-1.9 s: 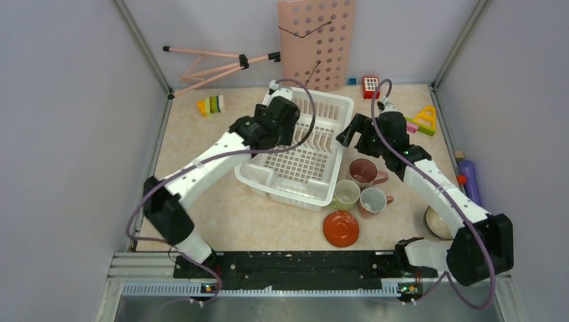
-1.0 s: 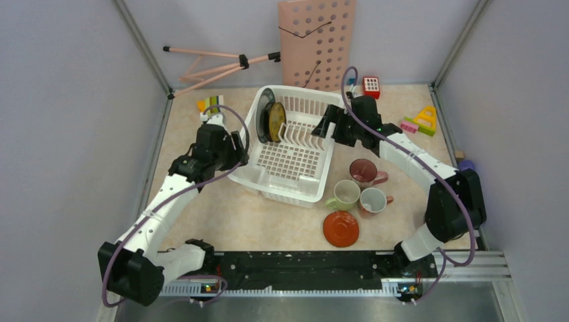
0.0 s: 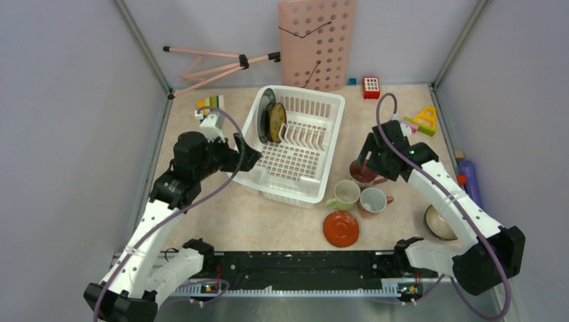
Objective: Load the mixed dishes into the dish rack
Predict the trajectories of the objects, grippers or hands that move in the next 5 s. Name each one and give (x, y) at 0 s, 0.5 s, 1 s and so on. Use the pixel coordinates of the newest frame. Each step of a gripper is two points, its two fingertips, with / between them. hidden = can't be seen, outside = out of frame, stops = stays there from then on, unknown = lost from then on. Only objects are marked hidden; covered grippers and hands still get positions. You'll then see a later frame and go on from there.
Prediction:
pink patterned mug: (365, 173) (364, 173) (361, 172) (371, 164) (358, 127) (325, 128) (307, 127) (294, 139) (286, 145) (290, 136) (291, 142)
robot's left gripper: (238, 153)/(260, 153) (242, 153)/(262, 154) (243, 153)/(263, 155) (250, 153)/(269, 155) (280, 142)/(288, 134) (291, 129)/(284, 111) (279, 126)/(274, 114) (281, 127)/(274, 118) (287, 132)/(285, 126) (288, 121)/(288, 120) (284, 132)/(285, 129)
robot's right gripper: (360, 163)/(380, 172) (369, 171)/(384, 177) (368, 177)/(371, 178) (386, 165)/(387, 166) (376, 126)/(377, 127) (341, 126)/(341, 126) (327, 121)/(327, 120) (309, 128)/(309, 128) (299, 130)/(299, 130) (299, 119)/(300, 117) (314, 106)/(323, 104)

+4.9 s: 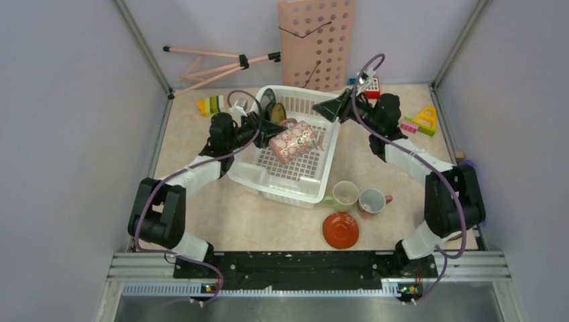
pink patterned mug: (293, 141) (283, 152) (273, 163) (274, 163) (270, 161) (273, 158) (273, 160) (273, 160) (265, 158) (266, 156) (269, 156)
robot's left gripper: (287, 130)/(288, 128) (266, 130)/(269, 128) (259, 158)/(261, 155) (259, 161)/(261, 158) (253, 163)/(254, 160) (258, 157)/(260, 153) (254, 160)/(260, 149) (225, 150)/(233, 140) (221, 162)/(229, 156) (226, 160)/(232, 155) (230, 163)/(239, 156)
robot's right gripper: (313, 106)/(319, 104) (322, 110)/(336, 107) (323, 121)/(338, 117) (311, 137)/(326, 129) (296, 153)/(310, 145) (285, 159)/(300, 152) (282, 157)/(298, 150) (282, 157)/(297, 152) (267, 159)/(278, 156) (263, 156)/(276, 153) (270, 159)/(289, 152)

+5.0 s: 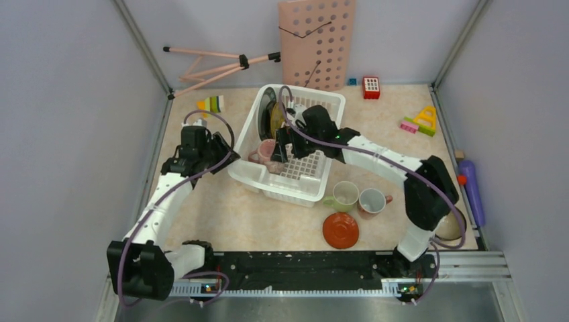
salmon mug with white inside: (373, 202) (373, 202) (373, 202) (373, 203) (373, 204) (381, 191) (370, 149) (330, 143) (294, 137) (284, 134) (283, 129)
robot's left gripper: (230, 163)/(239, 156) (221, 157)/(242, 150) (223, 154)/(244, 149) (225, 154)/(246, 150) (225, 155)/(246, 151) (226, 154)/(247, 150) (236, 151)/(254, 147) (257, 135)/(264, 123) (265, 130)/(262, 110) (267, 134)/(263, 111) (270, 136)/(268, 118)
robot's right gripper: (271, 159)/(290, 152) (314, 169)/(339, 161) (355, 186)/(379, 189) (370, 197)/(393, 205) (378, 210)/(386, 214) (397, 198)/(397, 199) (383, 148)/(384, 148) (331, 137)/(332, 137) (310, 135)/(310, 135) (301, 128)/(301, 127) (296, 124)/(296, 124)

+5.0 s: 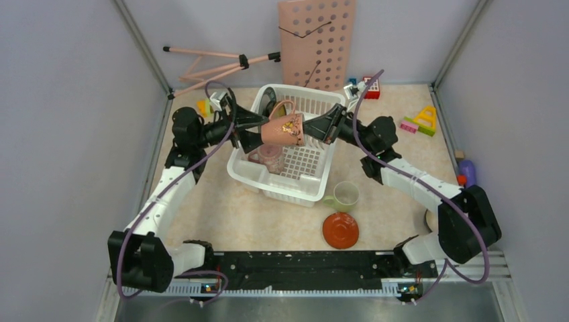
salmon mug with white inside: (283, 128) (283, 130) (284, 134) (280, 147) (275, 163) (276, 173) (279, 177) (278, 178) (279, 178) (281, 179) (284, 180)
robot's left gripper: (271, 137)/(269, 119) (279, 140)/(277, 124) (279, 137)/(278, 128) (275, 143)/(281, 133) (262, 163)/(278, 157) (272, 167)/(291, 167) (269, 175)/(287, 179) (268, 176)/(287, 181) (263, 178)/(289, 183) (262, 177)/(288, 182) (251, 153)/(278, 155)
robot's right gripper: (296, 125)/(296, 124) (295, 126)/(295, 126) (294, 125)/(294, 125) (303, 124)/(312, 122) (321, 128)/(336, 126) (320, 140)/(335, 137) (322, 147)/(338, 144) (328, 156)/(349, 155) (332, 161)/(354, 160) (333, 165)/(355, 164) (346, 177)/(367, 181)

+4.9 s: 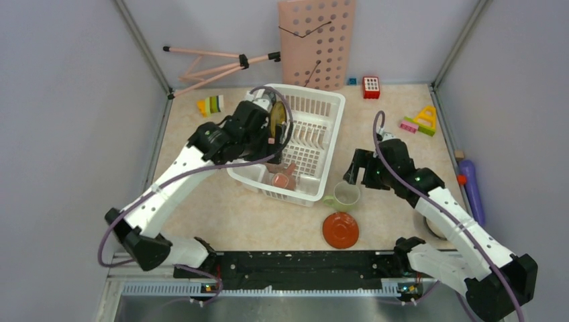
light green mug: (345, 196) (345, 196) (347, 196) (355, 169) (339, 152) (320, 151) (313, 153) (311, 154) stops
robot's left gripper: (253, 154)/(280, 157) (235, 143)/(261, 140) (241, 143)/(265, 140) (257, 146)/(276, 142) (283, 139)/(291, 125) (296, 137)/(294, 113) (297, 137)/(294, 111) (272, 139)/(273, 115) (263, 136)/(269, 115) (245, 133)/(260, 119) (240, 136)/(257, 127)
robot's right gripper: (345, 176)/(367, 180) (347, 190)/(367, 195) (358, 189)/(362, 190) (371, 168)/(372, 168) (361, 145)/(361, 145) (336, 141)/(336, 141) (326, 121)/(326, 120) (344, 116)/(345, 116) (332, 144)/(346, 143) (302, 128)/(325, 126) (297, 144)/(316, 132)

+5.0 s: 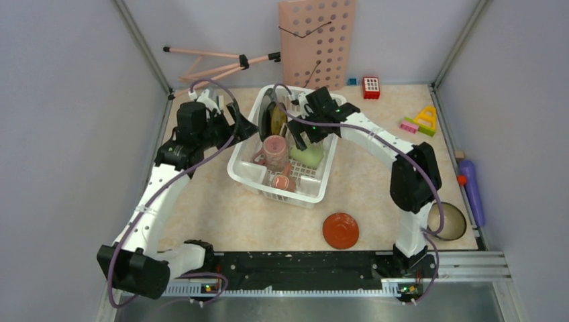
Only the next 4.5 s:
light green mug: (307, 152) (307, 153) (308, 153) (308, 141) (306, 134) (301, 137) (297, 136) (296, 131) (287, 117) (287, 118)
robot's left gripper: (240, 136)/(257, 128) (237, 141)/(255, 135) (238, 142)/(256, 136) (248, 140)/(264, 133) (271, 132)/(280, 119) (277, 134)/(283, 118) (281, 141)/(285, 127) (285, 135)/(285, 135) (281, 124)/(281, 124) (281, 124)/(281, 124)
robot's right gripper: (297, 147)/(317, 134) (297, 159)/(313, 145) (298, 160)/(312, 148) (298, 148)/(314, 138) (293, 136)/(306, 130) (290, 141)/(301, 135) (288, 143)/(298, 134) (281, 137)/(293, 124) (300, 120)/(311, 120) (297, 116)/(300, 126)

